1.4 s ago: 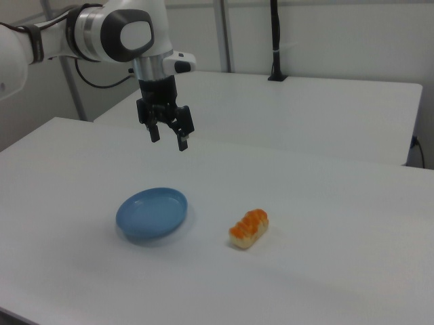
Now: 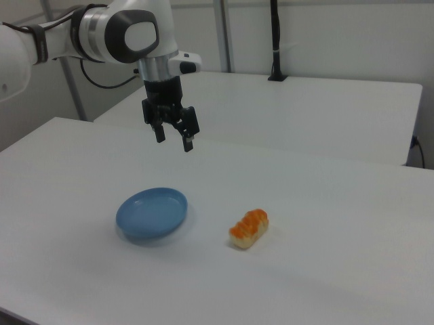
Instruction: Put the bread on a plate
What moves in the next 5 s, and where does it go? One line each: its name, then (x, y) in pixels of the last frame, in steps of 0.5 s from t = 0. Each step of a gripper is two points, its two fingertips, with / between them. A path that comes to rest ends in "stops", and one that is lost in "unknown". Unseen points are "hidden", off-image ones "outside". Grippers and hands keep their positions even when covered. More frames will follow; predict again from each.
bread roll: (249, 228) (249, 228) (249, 228) (249, 228) (249, 227) (249, 221) (250, 215) (200, 175) (151, 143) (133, 163) (137, 181)
gripper: (188, 150)/(163, 142) (200, 158)/(175, 149) (238, 186)/(214, 175) (253, 212)/(230, 200) (260, 223)/(236, 211) (262, 236)/(242, 227) (258, 229)/(248, 224) (212, 165)/(202, 161) (151, 146)/(141, 143) (140, 171)/(131, 168) (144, 199)/(133, 196)

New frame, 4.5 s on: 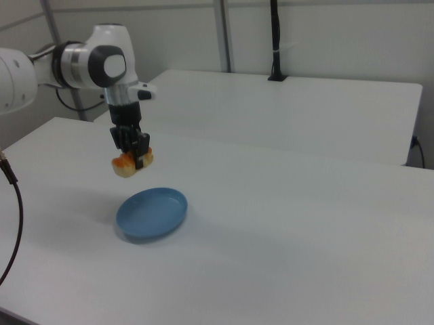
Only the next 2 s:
bread roll: (132, 162) (136, 179) (140, 196) (141, 200) (141, 200)
gripper: (139, 169)/(130, 166) (144, 197)/(134, 194) (150, 202)/(133, 196) (150, 175)/(133, 168) (151, 145)/(132, 138)

